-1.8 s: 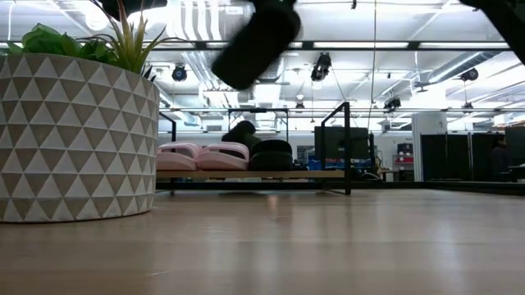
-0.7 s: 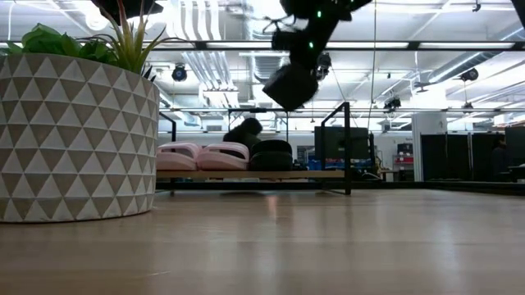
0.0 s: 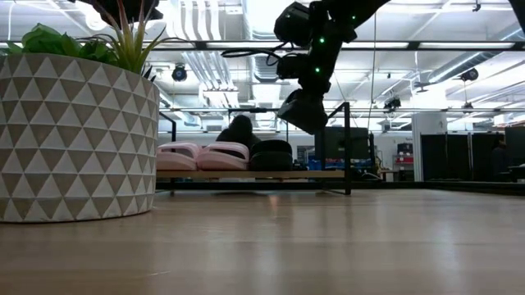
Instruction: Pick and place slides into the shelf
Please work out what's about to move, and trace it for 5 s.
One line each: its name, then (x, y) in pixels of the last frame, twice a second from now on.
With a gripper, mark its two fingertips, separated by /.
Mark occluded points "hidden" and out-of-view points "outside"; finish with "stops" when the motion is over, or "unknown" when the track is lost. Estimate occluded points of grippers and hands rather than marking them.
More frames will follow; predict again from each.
black slide sandal: (303, 112) (316, 126) (317, 138) (314, 145) (313, 151) (314, 155) stops
robot's left gripper: (162, 15)/(158, 5) (159, 13)/(155, 3) (156, 10)/outside (157, 12)/(154, 1) (157, 17)/(154, 6) (157, 17)/(153, 8) (157, 18)/(154, 8) (136, 12)/outside (119, 20)/(119, 19) (127, 54)/(126, 53) (115, 60)/(114, 59)
robot's right gripper: (304, 112)/(304, 112) (315, 124)/(315, 123) (316, 134)/(316, 134) (315, 147)/(315, 147) (309, 146)/(309, 141) (307, 146)/(307, 136) (306, 136)/(308, 128) (244, 66)/(247, 67) (264, 58)/(266, 60) (267, 66)/(268, 68) (268, 65)/(269, 68)

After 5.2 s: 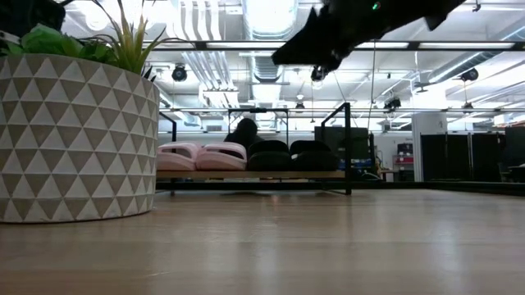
robot's left gripper: (111, 60)/(110, 59) (115, 61)/(114, 61) (119, 66)/(118, 65) (122, 70)/(121, 70) (122, 76)/(121, 76) (121, 82)/(120, 82) (123, 75)/(122, 75) stops
robot's right gripper: (271, 61)/(272, 63) (346, 43)/(345, 44) (341, 89)/(341, 89) (378, 70)/(378, 70) (410, 78)/(410, 78) (414, 85)/(414, 85) stops

